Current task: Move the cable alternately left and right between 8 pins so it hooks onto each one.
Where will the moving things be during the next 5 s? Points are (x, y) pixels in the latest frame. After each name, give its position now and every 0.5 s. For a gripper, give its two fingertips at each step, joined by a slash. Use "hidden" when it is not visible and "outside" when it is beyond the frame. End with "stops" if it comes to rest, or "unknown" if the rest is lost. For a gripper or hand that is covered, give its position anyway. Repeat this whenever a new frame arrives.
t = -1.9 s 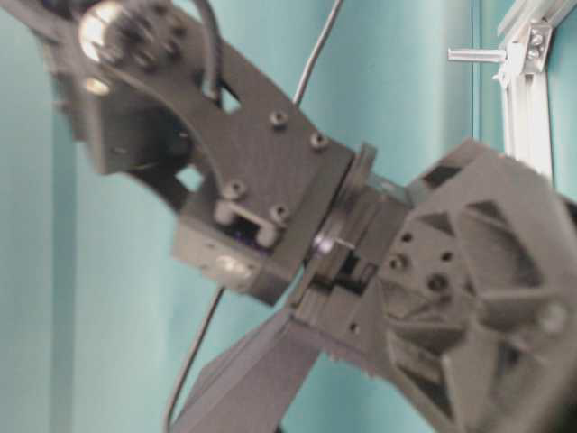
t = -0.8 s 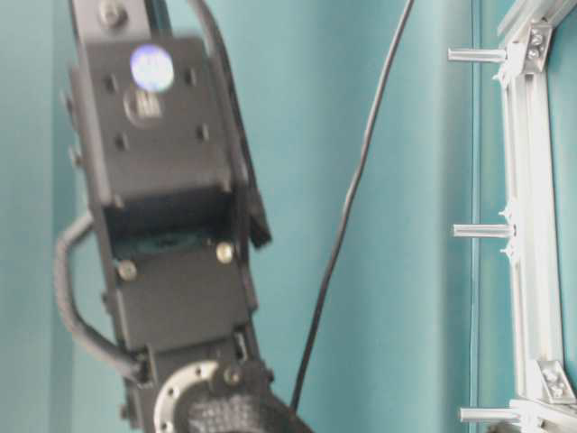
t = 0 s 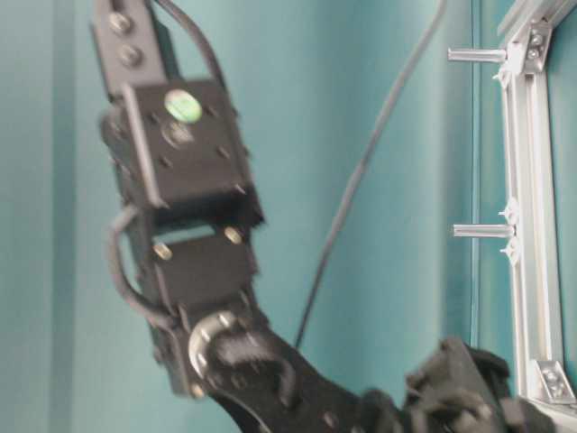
white flat cable: hidden hidden hidden (538, 382) hidden hidden (487, 424) (497, 415) (507, 396) (513, 374) (517, 343)
robot's right gripper: outside outside (575, 355)/(565, 328) (508, 430)/(503, 404) outside outside outside outside/(457, 412) (461, 390)/(460, 369) (498, 360)/(495, 338) (496, 296)/(493, 276)

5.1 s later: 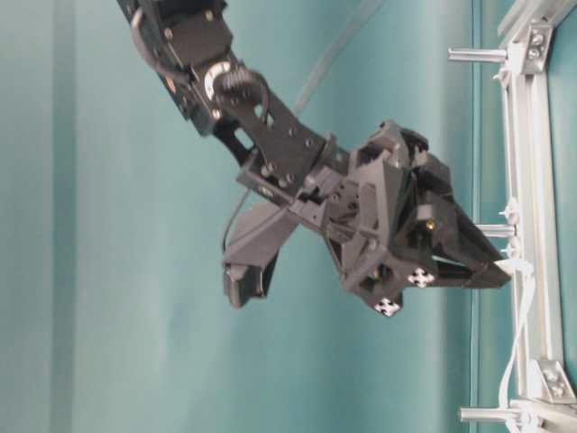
white flat cable: (518, 336) (530, 330) (518, 305) (501, 275) (484, 245) (481, 236) (500, 234) (498, 222) (494, 222) (498, 222) (504, 219)
robot's right gripper: (499, 286)/(496, 267) (511, 291)/(508, 271) (530, 267)/(527, 250) (475, 123)/(471, 111) (443, 78)/(437, 68) (419, 72)/(411, 62) (419, 69)/(411, 60) (459, 18)/(453, 8) (472, 10)/outside (494, 13)/outside (501, 31)/outside

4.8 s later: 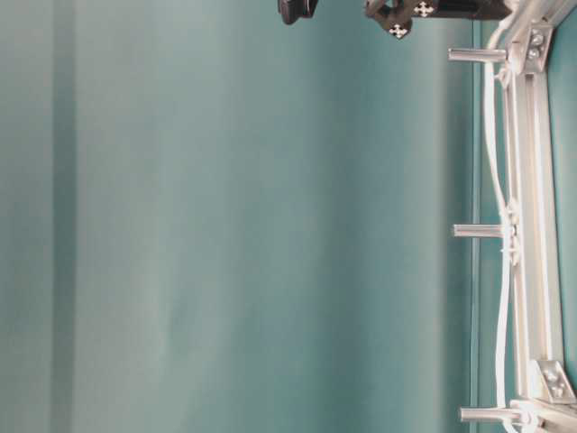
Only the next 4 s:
robot's right gripper: (501, 20)/outside (493, 33)/outside (459, 31)/outside outside outside outside outside outside unknown

